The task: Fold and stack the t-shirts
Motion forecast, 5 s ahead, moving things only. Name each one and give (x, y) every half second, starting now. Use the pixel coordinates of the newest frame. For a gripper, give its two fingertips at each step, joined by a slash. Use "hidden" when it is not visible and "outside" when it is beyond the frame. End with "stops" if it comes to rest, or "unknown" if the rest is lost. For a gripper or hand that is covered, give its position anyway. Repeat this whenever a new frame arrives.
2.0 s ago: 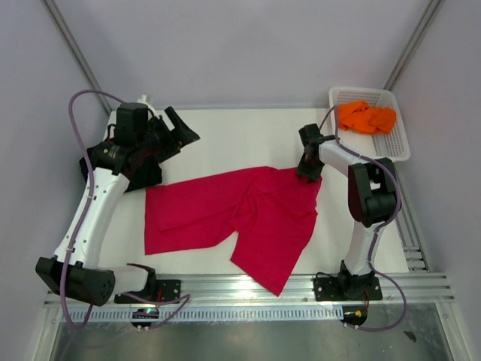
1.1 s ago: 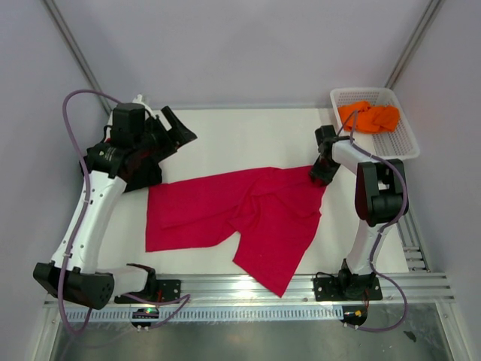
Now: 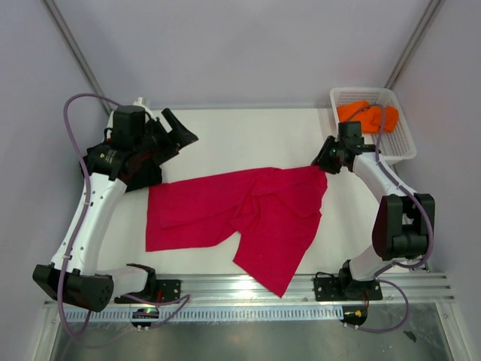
robot's left gripper: (179, 151)/(197, 137) (171, 159)/(190, 146) (166, 175)/(186, 164) (168, 173)/(188, 162) (173, 165)/(192, 154) (172, 161)/(192, 150) (172, 156)/(192, 145) (172, 155)/(192, 144) (168, 153)/(188, 142) (168, 153)/(188, 142) (168, 168)/(188, 158)
robot's right gripper: (312, 164)/(318, 168) (253, 185)/(260, 186) (253, 214)/(260, 213) (271, 252)/(280, 252) (276, 262)/(285, 265) (281, 276)/(292, 277) (282, 290)/(294, 290) (277, 293)/(289, 292) (266, 293)/(277, 292) (274, 291)/(274, 291) (277, 260)/(277, 260)

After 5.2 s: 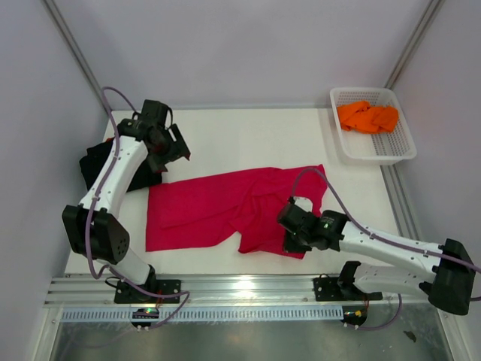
robot's left gripper: (168, 169)/(188, 159) (165, 183)/(185, 173) (157, 217)/(176, 206) (152, 243)/(170, 229) (144, 259)/(161, 246) (144, 257)/(156, 241) (143, 252)/(152, 236) (145, 248)/(151, 235) (149, 239)/(149, 239) (149, 248)/(154, 239) (155, 245)/(161, 237)
robot's right gripper: (285, 249)/(285, 249) (299, 207)/(299, 207) (299, 182)/(299, 182) (296, 174)/(296, 174) (295, 174)/(295, 174) (295, 172)/(295, 172) (292, 173)/(292, 173) (295, 173)/(295, 173) (298, 174)/(298, 174) (302, 178)/(302, 178) (304, 176)/(304, 176)

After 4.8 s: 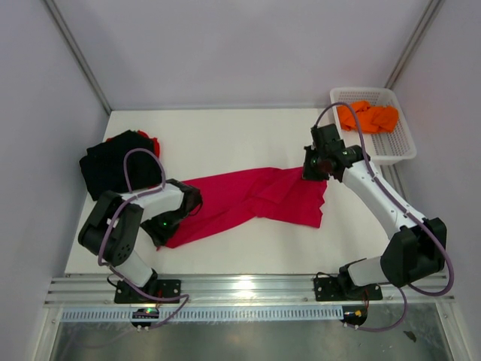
crimson t-shirt: (237, 202) (237, 202) (238, 199) (243, 194) (248, 187) (249, 185) (245, 181) (245, 184) (245, 187) (246, 181) (248, 173)
robot's left gripper: (155, 245)/(161, 236) (158, 243)/(160, 240) (159, 235)/(159, 235) (163, 214)/(163, 214) (163, 195)/(163, 195) (156, 179)/(156, 179) (137, 177)/(137, 177) (146, 184)/(146, 184) (149, 179)/(149, 179) (150, 167)/(150, 167) (151, 170)/(151, 170)
robot's right gripper: (303, 178)/(303, 178) (303, 177)/(303, 177) (303, 177)/(303, 177) (306, 166)/(306, 166) (321, 152)/(321, 152) (324, 153)/(324, 153) (328, 154)/(328, 154) (328, 159)/(328, 159) (330, 169)/(330, 169) (327, 157)/(327, 157) (329, 135)/(329, 135)

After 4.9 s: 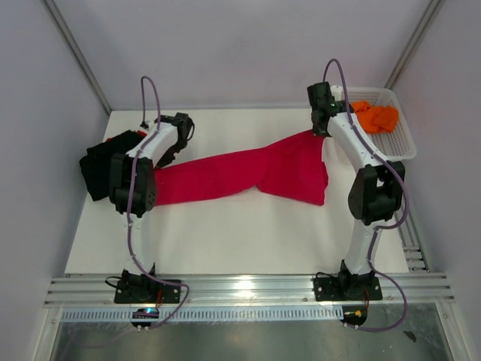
crimson t-shirt: (248, 172) (245, 179) (245, 184) (248, 183) (249, 181) (247, 184) stops
robot's left gripper: (151, 169)/(151, 169) (151, 174)/(151, 174) (152, 174)/(152, 174) (152, 173)/(152, 173) (154, 173)/(154, 173) (153, 171)/(153, 171) (153, 170)/(153, 170) (145, 173)/(161, 168) (143, 174)/(162, 169) (142, 168)/(162, 161) (147, 175)/(167, 169)
robot's right gripper: (328, 135)/(328, 135) (335, 156)/(335, 156) (338, 177)/(338, 177) (344, 170)/(344, 170) (346, 168)/(346, 168) (338, 172)/(338, 172) (318, 164)/(318, 164) (315, 156)/(323, 158) (319, 160)/(329, 161) (289, 189)/(299, 189) (285, 197)/(295, 197)

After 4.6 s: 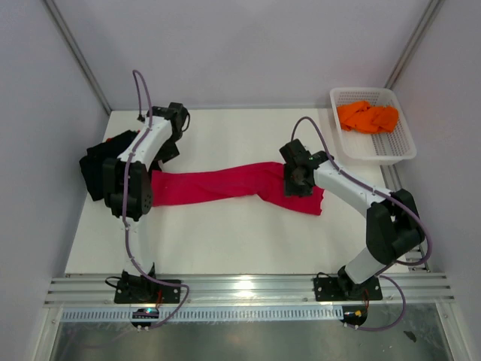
robot's left gripper: (142, 168)/(162, 162) (151, 182)/(171, 175) (156, 187)/(176, 179) (171, 195)/(189, 184) (168, 195)/(186, 184) (155, 192)/(175, 183) (157, 194)/(177, 184) (154, 201)/(174, 191) (156, 204)/(175, 194) (152, 206)/(171, 195) (142, 209)/(161, 199)
robot's right gripper: (289, 195)/(299, 196) (284, 194)/(294, 195) (282, 197)/(293, 197) (282, 198)/(293, 198) (287, 198)/(298, 199) (297, 200)/(309, 201) (294, 201)/(310, 204) (299, 200)/(315, 205) stops

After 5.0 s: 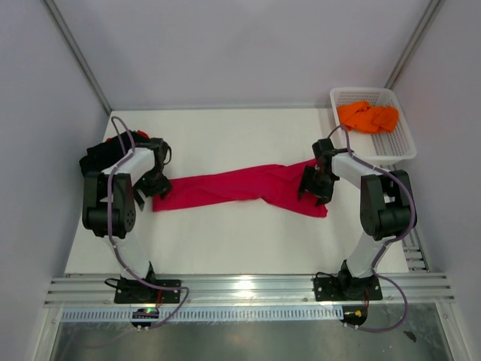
crimson t-shirt: (249, 187) (259, 190) (262, 191) (262, 191) (262, 191) (262, 191) (262, 191) (261, 191) (258, 188) (255, 185) (250, 177)
robot's left gripper: (141, 209)/(160, 199) (134, 207)/(154, 197) (136, 204)/(156, 194) (144, 181)/(164, 167) (150, 159)/(169, 142) (148, 164)/(168, 147) (148, 171)/(169, 154) (141, 177)/(164, 162) (132, 181)/(157, 166) (131, 178)/(156, 163) (128, 178)/(153, 161)
robot's right gripper: (301, 200)/(316, 205) (313, 201)/(328, 208) (321, 192)/(337, 198) (283, 173)/(299, 175) (228, 187)/(242, 186) (223, 190)/(239, 190) (298, 190)/(314, 197) (305, 192)/(320, 199) (310, 189)/(323, 200) (300, 176)/(314, 184) (283, 148)/(297, 155)

